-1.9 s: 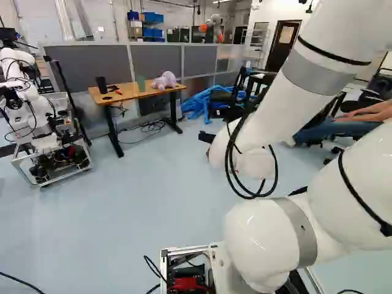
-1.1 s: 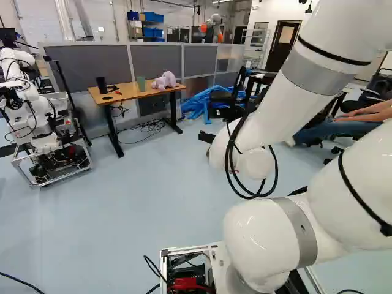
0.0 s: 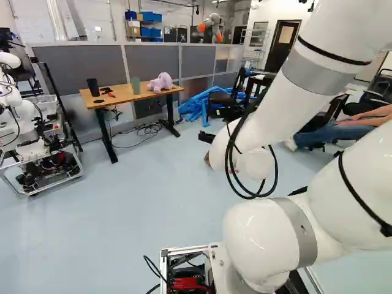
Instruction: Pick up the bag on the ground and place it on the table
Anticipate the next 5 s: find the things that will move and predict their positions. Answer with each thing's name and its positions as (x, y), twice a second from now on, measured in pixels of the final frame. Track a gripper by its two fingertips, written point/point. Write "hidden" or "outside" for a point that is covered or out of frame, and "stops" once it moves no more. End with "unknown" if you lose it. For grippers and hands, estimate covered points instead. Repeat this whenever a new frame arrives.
brown paper bag: (216, 157) (214, 162) (213, 168) (211, 176) (210, 184) (209, 191) stops
robot's right gripper: (203, 132)/(229, 131) (203, 132)/(229, 131) (203, 132)/(229, 131) (203, 132)/(229, 131) (203, 132)/(229, 131) (203, 132)/(229, 131) (203, 132)/(229, 131) (205, 136)/(231, 137) (207, 142)/(232, 146) (207, 148)/(231, 154) (205, 150)/(228, 158)

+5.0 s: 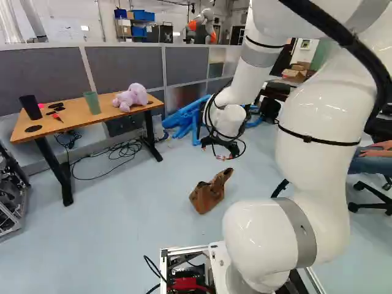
robot's right gripper: (205, 150)/(228, 158) (206, 149)/(228, 157) (208, 149)/(229, 157) (211, 152)/(230, 160) (211, 156)/(230, 164) (210, 159)/(228, 167) (209, 163)/(227, 171) (209, 167)/(226, 175) (208, 171)/(226, 178) (208, 174)/(224, 183) (209, 176)/(223, 188)

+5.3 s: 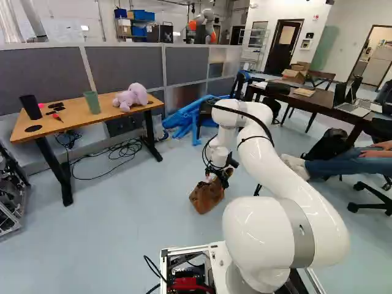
brown paper bag: (209, 193) (209, 193) (209, 193) (209, 193) (209, 193) (210, 193) (211, 192) (212, 189) (212, 185) (213, 182) (213, 180)
robot's right gripper: (208, 178)/(222, 190) (208, 181)/(221, 193) (206, 182)/(219, 194) (206, 184)/(217, 194) (210, 188)/(213, 191) (211, 187)/(212, 188) (212, 184)/(212, 185) (212, 181)/(213, 181) (213, 178)/(213, 178) (213, 174)/(214, 175) (214, 171)/(215, 171)

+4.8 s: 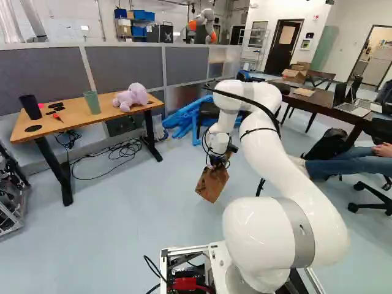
brown paper bag: (213, 181) (214, 178) (215, 172) (215, 167) (216, 162) (215, 157) (212, 153) (209, 148) (206, 141) (204, 137) (202, 134)
robot's right gripper: (214, 172)/(214, 172) (214, 168)/(215, 168) (215, 164)/(216, 164) (216, 160)/(216, 161) (216, 156)/(217, 156) (216, 151)/(216, 151) (213, 147)/(214, 147) (210, 143)/(211, 143) (207, 137)/(208, 137) (206, 133)/(206, 133) (203, 131)/(204, 132)

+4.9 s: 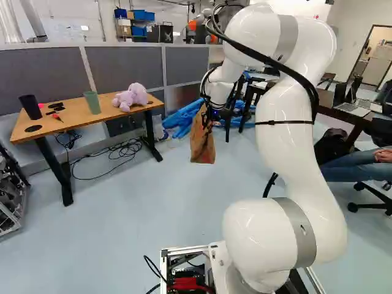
brown paper bag: (203, 135) (201, 131) (201, 128) (200, 125) (198, 122) (197, 118) (197, 111) (196, 106) (193, 101) (193, 97) (199, 91)
robot's right gripper: (204, 132)/(205, 132) (202, 129)/(203, 129) (202, 124)/(203, 125) (201, 122)/(202, 122) (199, 119)/(200, 119) (198, 115)/(199, 115) (198, 108)/(199, 108) (198, 102)/(199, 102) (193, 98)/(194, 98) (192, 91)/(193, 91) (200, 88)/(201, 88)

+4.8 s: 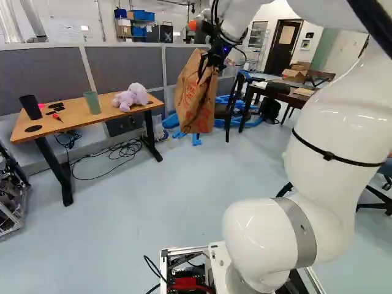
brown paper bag: (196, 94) (203, 87) (210, 81) (216, 74) (216, 70) stops
robot's right gripper: (196, 89)/(197, 89) (206, 85)/(207, 85) (215, 79)/(215, 79) (215, 70)/(215, 70) (215, 67)/(216, 67) stops

